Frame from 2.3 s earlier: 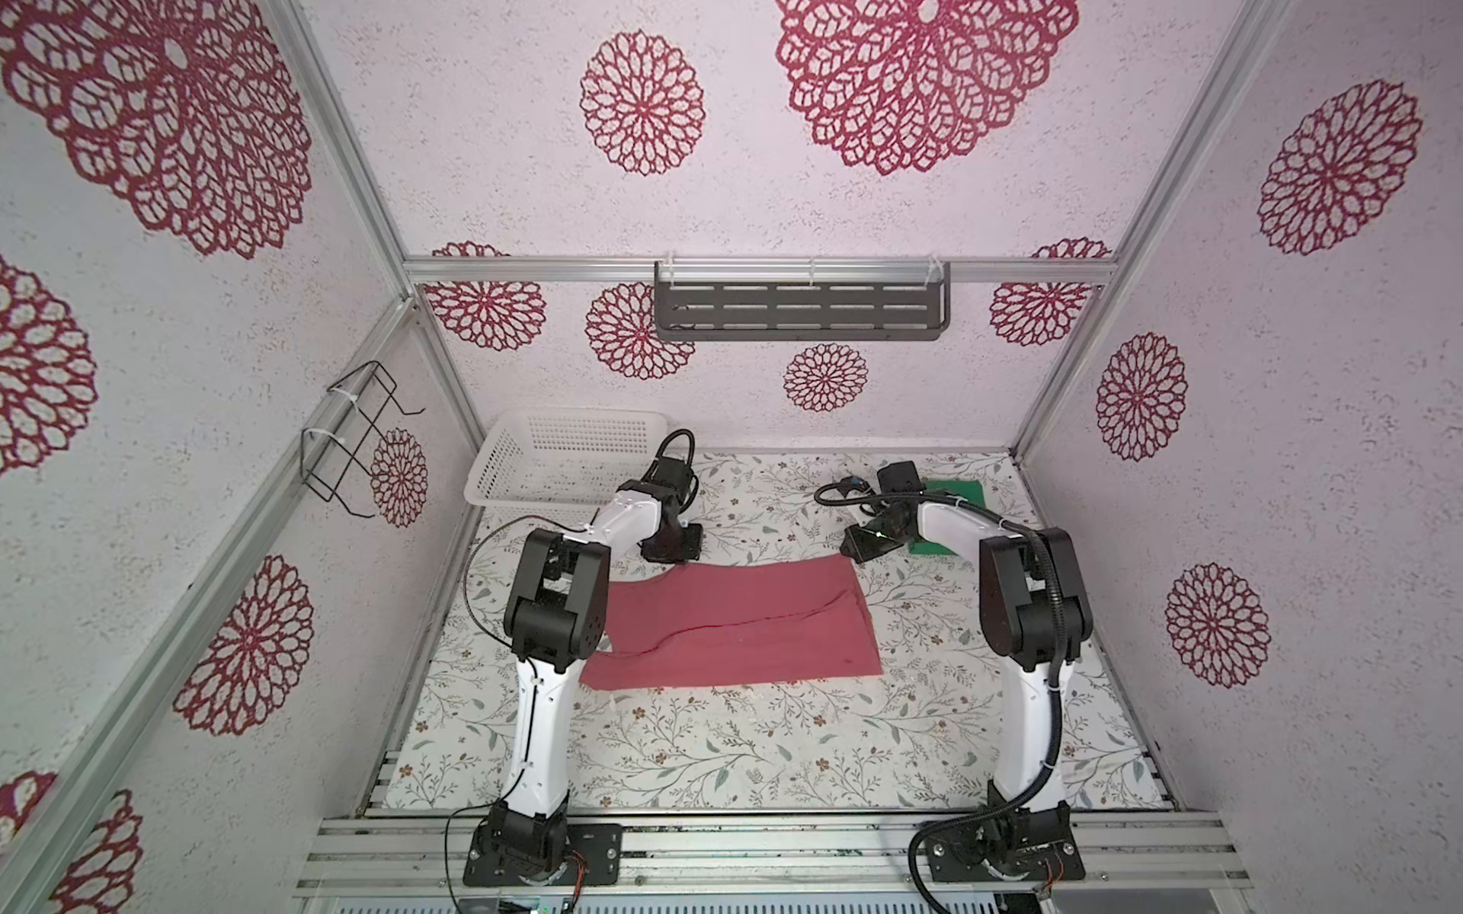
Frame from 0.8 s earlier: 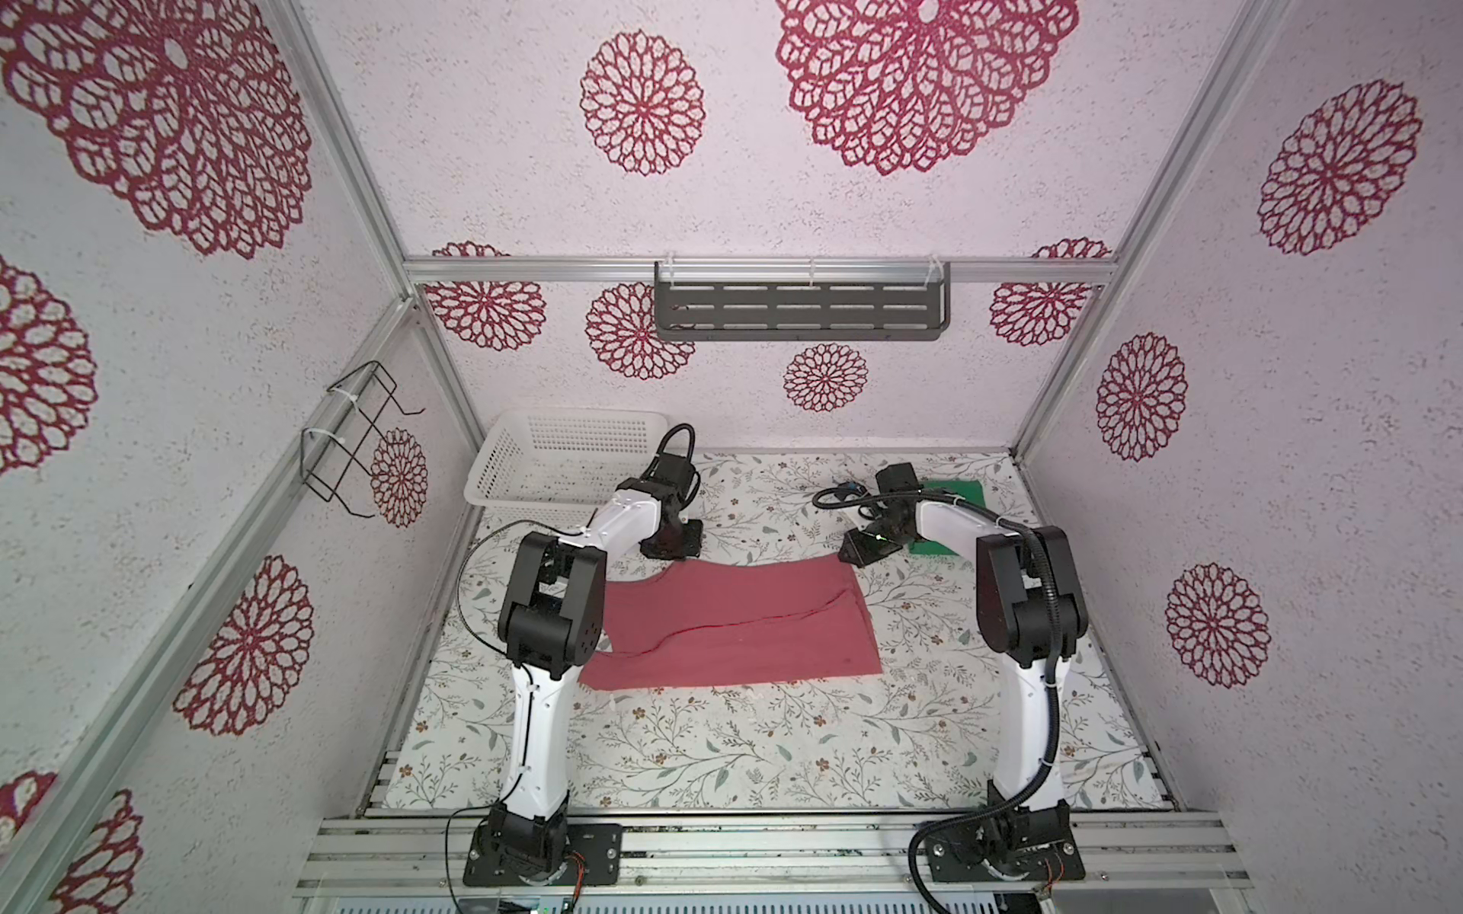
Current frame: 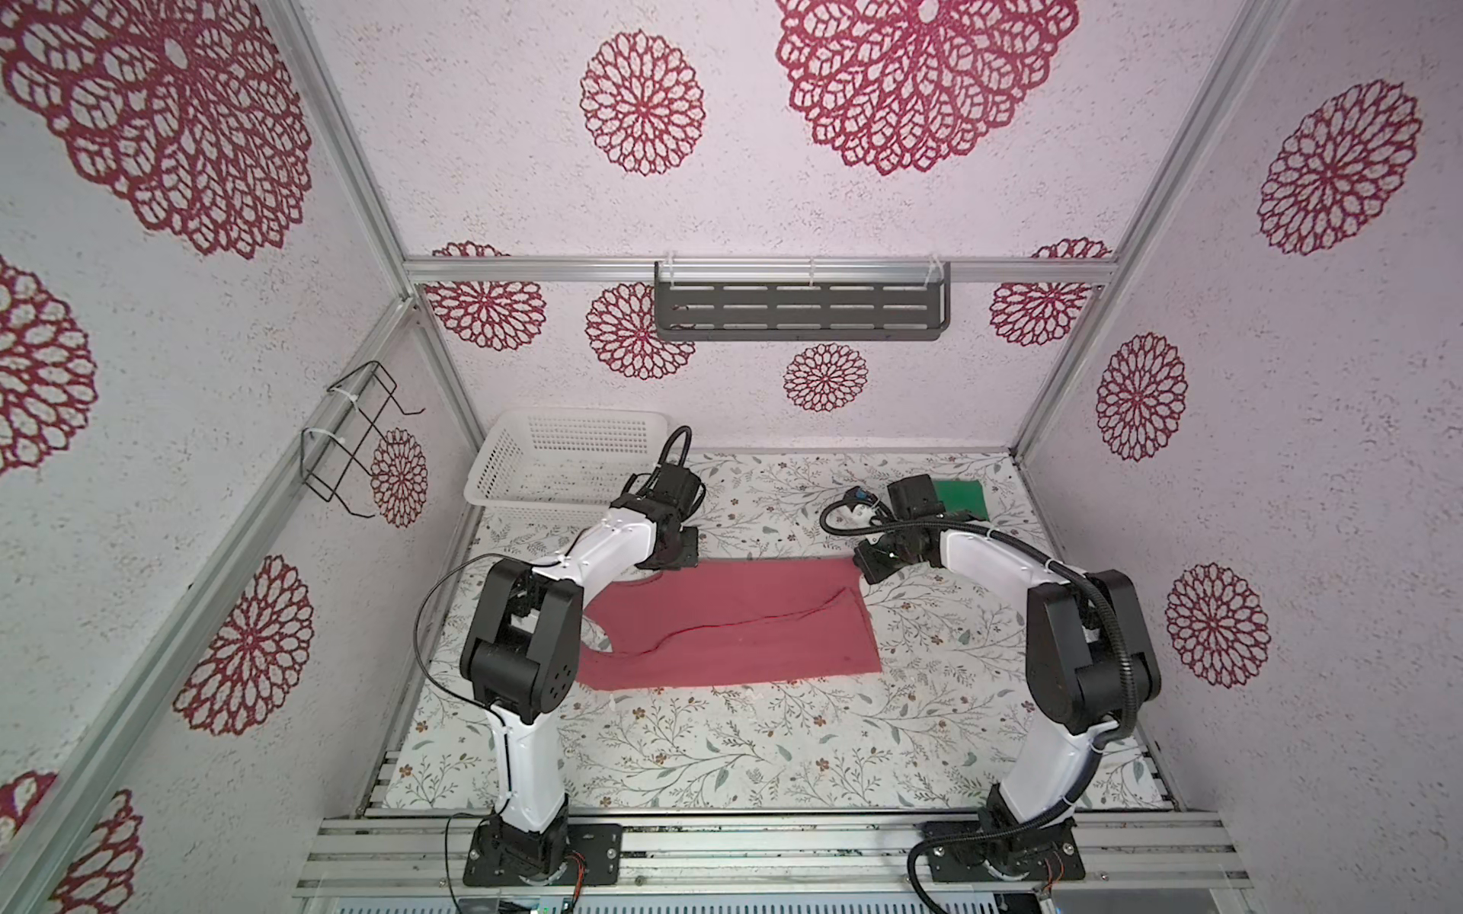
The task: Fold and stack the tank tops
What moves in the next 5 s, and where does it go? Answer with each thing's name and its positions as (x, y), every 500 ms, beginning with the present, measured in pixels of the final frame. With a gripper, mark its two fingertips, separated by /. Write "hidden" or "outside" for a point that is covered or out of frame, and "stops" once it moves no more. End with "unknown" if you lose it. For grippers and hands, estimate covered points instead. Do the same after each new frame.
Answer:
red tank top: (736, 624) (730, 637) (727, 646) stops
robot's left gripper: (671, 557)/(671, 557) (663, 596)/(664, 596) (654, 646)/(655, 645) (615, 630)/(642, 618) (652, 639)/(680, 629) (641, 649)/(669, 638) (650, 655)/(669, 647) (657, 669)/(660, 667) (655, 673)/(659, 671) (639, 665)/(663, 654) (649, 668)/(671, 658)
robot's right gripper: (858, 556)/(858, 556) (868, 584)/(868, 584) (878, 628)/(880, 626) (870, 589)/(897, 581) (820, 651)/(849, 651) (815, 660)/(830, 657) (833, 631)/(833, 631) (845, 566)/(845, 566) (871, 641)/(874, 638) (856, 597)/(878, 588) (844, 641)/(863, 644)

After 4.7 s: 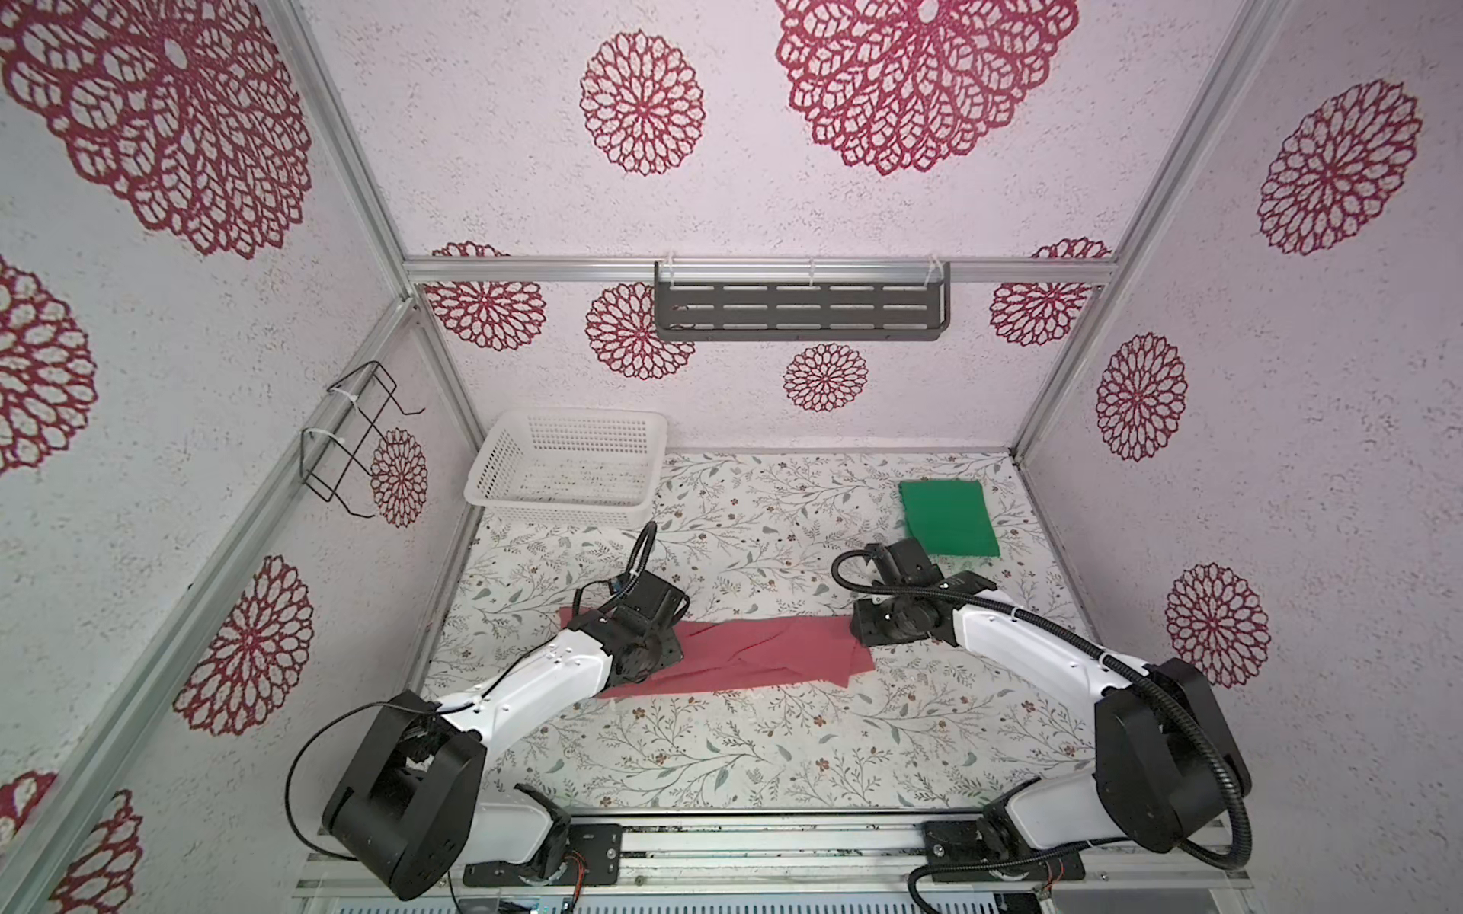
red tank top: (720, 651) (720, 651) (726, 646) (729, 642) (727, 646) (732, 645) (738, 642) (750, 644) (761, 633) (779, 615) (778, 614)
robot's left gripper: (644, 658)/(667, 648) (651, 667)/(672, 658) (652, 664)/(673, 656) (649, 659)/(670, 651) (627, 647)/(650, 634) (578, 632)/(598, 617) (579, 629)/(601, 613) (650, 628)/(670, 618) (674, 638)/(688, 630) (730, 542)/(750, 537) (706, 556)/(732, 556)
robot's right gripper: (852, 624)/(870, 623) (840, 646)/(855, 648) (842, 599)/(842, 599) (846, 590)/(859, 589) (807, 602)/(819, 601) (829, 617)/(841, 618) (855, 618)/(870, 620) (866, 603)/(869, 603) (877, 628)/(878, 628) (825, 696)/(836, 696) (819, 661)/(824, 660)

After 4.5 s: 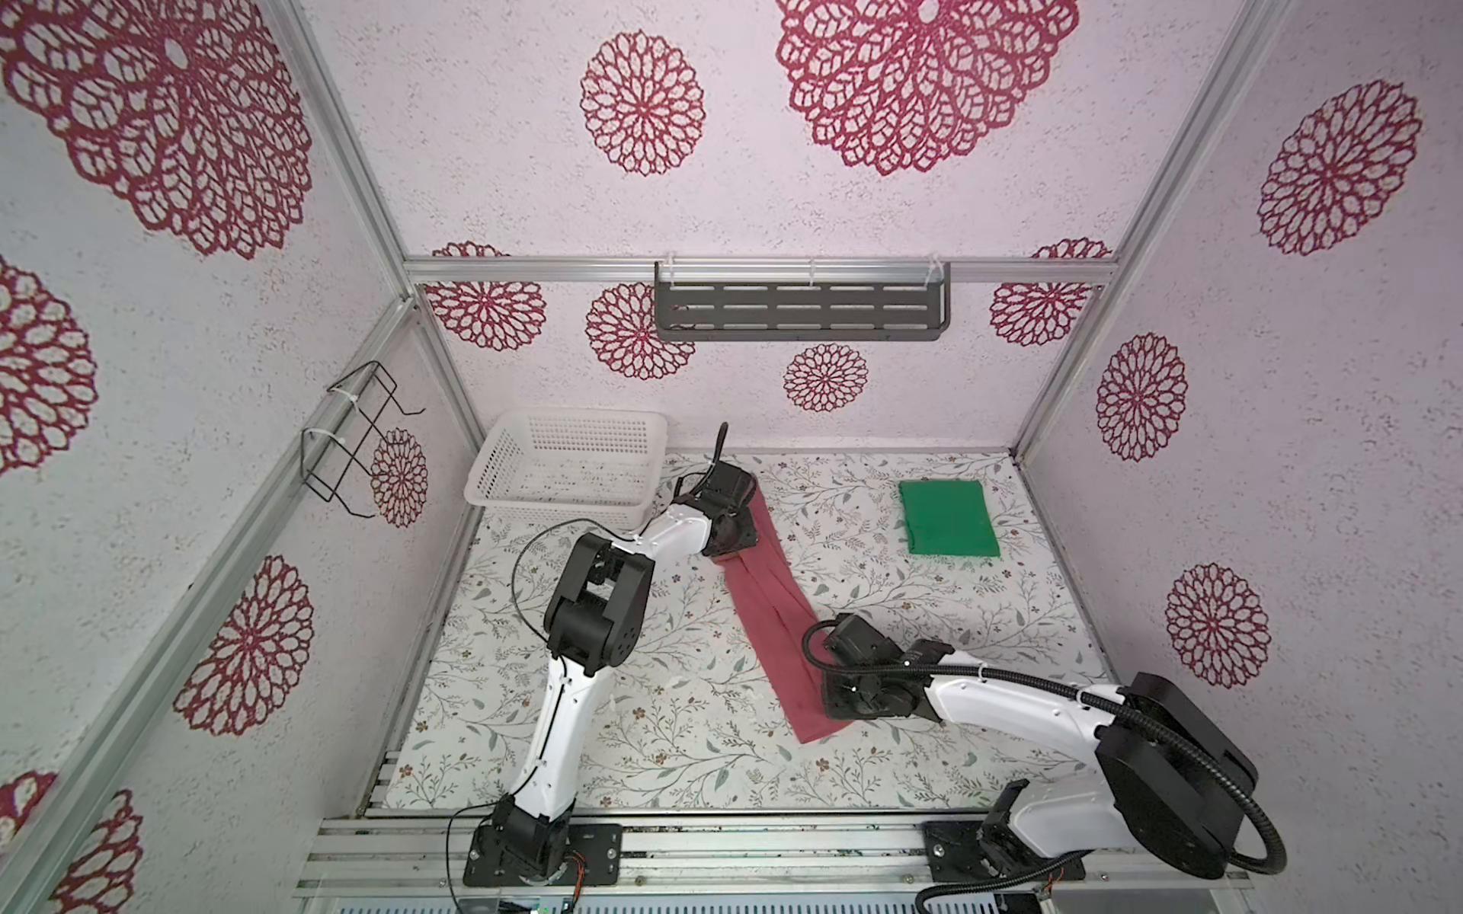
robot's left gripper: (730, 542)/(750, 537) (706, 556)/(732, 556) (731, 539)/(755, 538) (709, 532)/(753, 537) (692, 661)/(736, 655) (736, 732)/(768, 712) (772, 732)/(781, 724) (759, 737)/(770, 729) (747, 747)/(761, 737) (754, 747)/(754, 747) (732, 737)/(732, 737)
robot's right gripper: (825, 696)/(836, 696) (819, 661)/(824, 660) (815, 710)/(823, 710) (816, 666)/(823, 666) (852, 697)/(868, 699) (859, 696)/(878, 700) (856, 708)/(873, 713) (853, 705)/(868, 710) (838, 714)/(850, 719) stops

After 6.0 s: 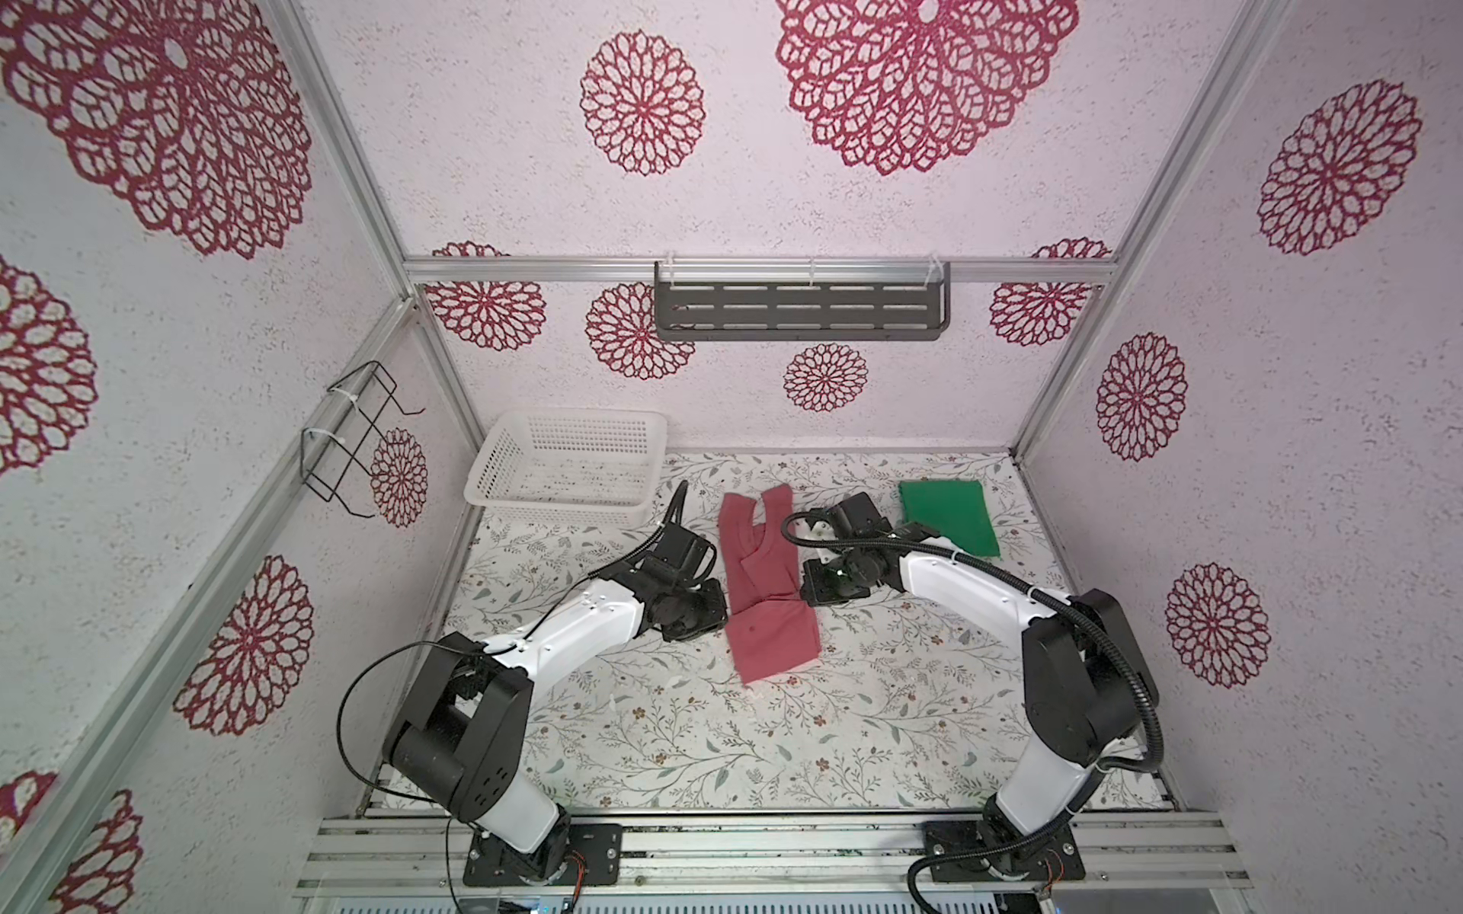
robot's left gripper: (716, 622)/(726, 618) (710, 622)/(733, 608) (735, 631)/(736, 630) (725, 624)/(726, 624) (724, 567)/(724, 567) (708, 564)/(730, 554) (738, 580)/(760, 571) (736, 610)/(756, 601) (728, 632)/(749, 624) (705, 617)/(735, 609) (726, 678)/(750, 670)
robot's right gripper: (804, 591)/(804, 591) (804, 588)/(804, 588) (803, 588)/(803, 588) (810, 611)/(810, 611) (800, 565)/(800, 565) (788, 553)/(810, 551) (790, 587)/(809, 587) (791, 618)/(794, 618) (794, 638)/(796, 638) (809, 624)/(822, 625) (802, 662)/(809, 663)

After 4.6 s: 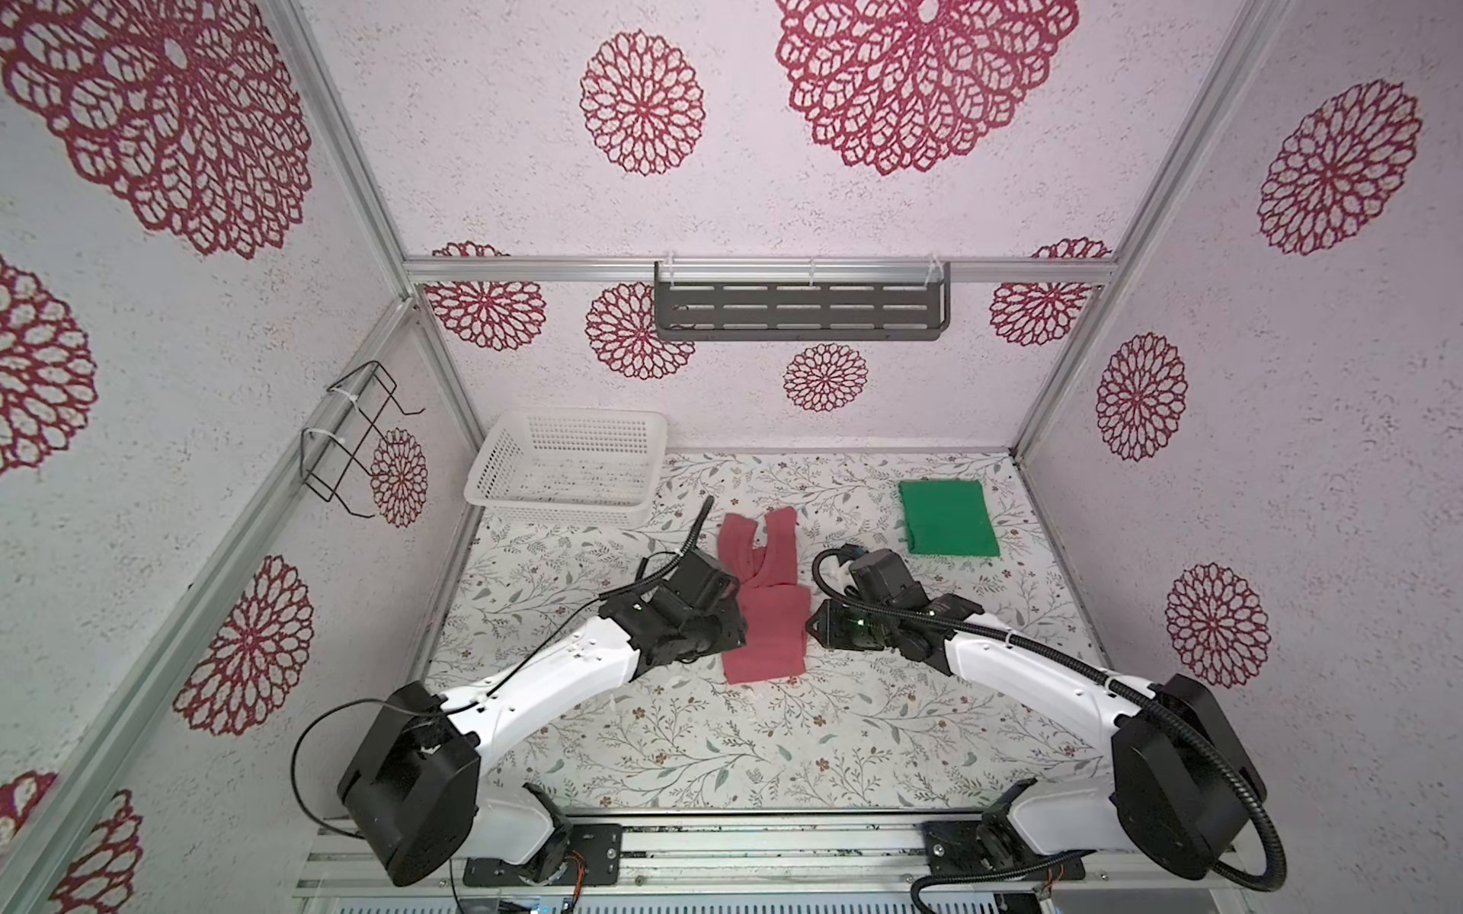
red tank top: (764, 599) (764, 599) (764, 599) (764, 599) (762, 607) (759, 622) stops
robot's left gripper: (718, 634)/(745, 626) (721, 677)/(745, 669) (701, 703)/(733, 684) (725, 694)/(745, 675) (738, 687)/(740, 684) (733, 704)/(734, 703) (727, 666)/(729, 665) (723, 619)/(724, 618) (721, 640)/(722, 640) (721, 682)/(722, 682) (718, 650)/(719, 649)
robot's right gripper: (807, 625)/(817, 626) (806, 656)/(815, 657) (808, 661)/(827, 665) (790, 670)/(805, 675) (794, 672)/(797, 673) (793, 687)/(793, 687) (800, 664)/(800, 664) (806, 623)/(806, 623) (799, 644)/(799, 645) (801, 689)/(802, 689) (798, 654)/(799, 654)

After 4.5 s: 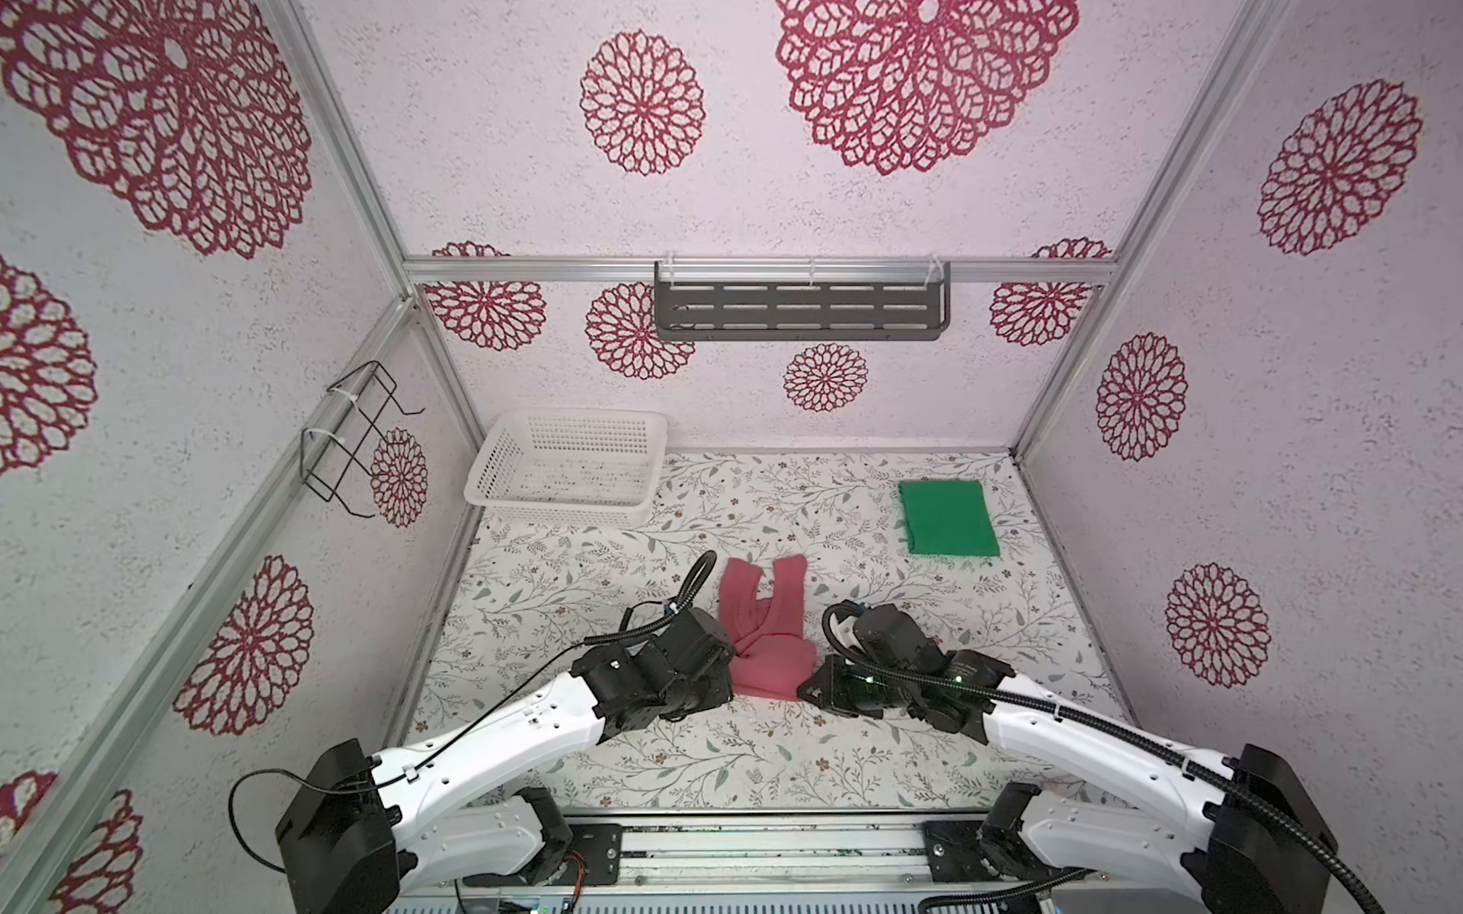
red tank top: (770, 633) (766, 627) (761, 622) (766, 590) (777, 578) (777, 578) (771, 601) (754, 635) stops
robot's left gripper: (721, 682)/(722, 682) (718, 650)/(719, 649) (718, 618)/(719, 617) (726, 562)/(733, 560) (704, 534)/(732, 527) (734, 560)/(753, 554) (737, 585)/(738, 585) (699, 591)/(734, 580) (715, 582)/(744, 571) (725, 611)/(743, 604) (722, 607)/(738, 599)
robot's right gripper: (801, 689)/(802, 689) (798, 654)/(799, 654) (791, 620)/(791, 620) (792, 577)/(793, 577) (818, 552)/(843, 552) (794, 558)/(816, 555) (787, 594)/(787, 594) (774, 623)/(774, 622) stops

